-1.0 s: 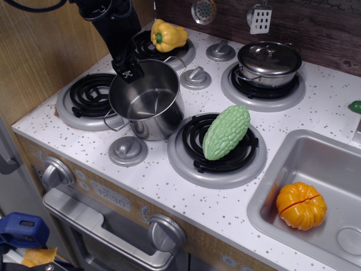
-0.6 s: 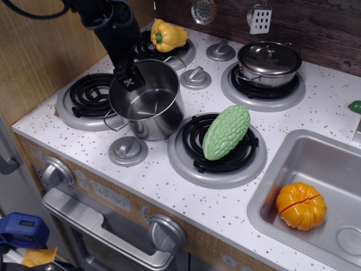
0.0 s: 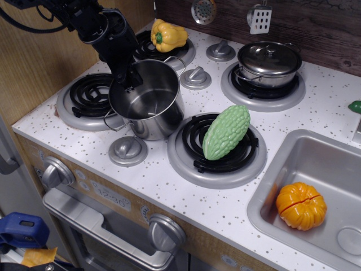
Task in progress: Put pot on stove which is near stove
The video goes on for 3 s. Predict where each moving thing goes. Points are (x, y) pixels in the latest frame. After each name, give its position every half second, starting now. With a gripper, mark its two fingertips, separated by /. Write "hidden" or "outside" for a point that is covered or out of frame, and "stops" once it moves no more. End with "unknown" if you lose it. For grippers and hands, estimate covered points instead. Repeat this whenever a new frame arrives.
open steel pot: (147, 99) (139, 95) (107, 67) (94, 69) (90, 69) (93, 71) (96, 72)
black robot gripper: (135, 89)/(118, 78) (131, 82)/(124, 77) (103, 49)/(101, 44) (91, 53)/(90, 48) (86, 56)/(85, 51) (85, 58)/(83, 51) (83, 60)/(81, 50)

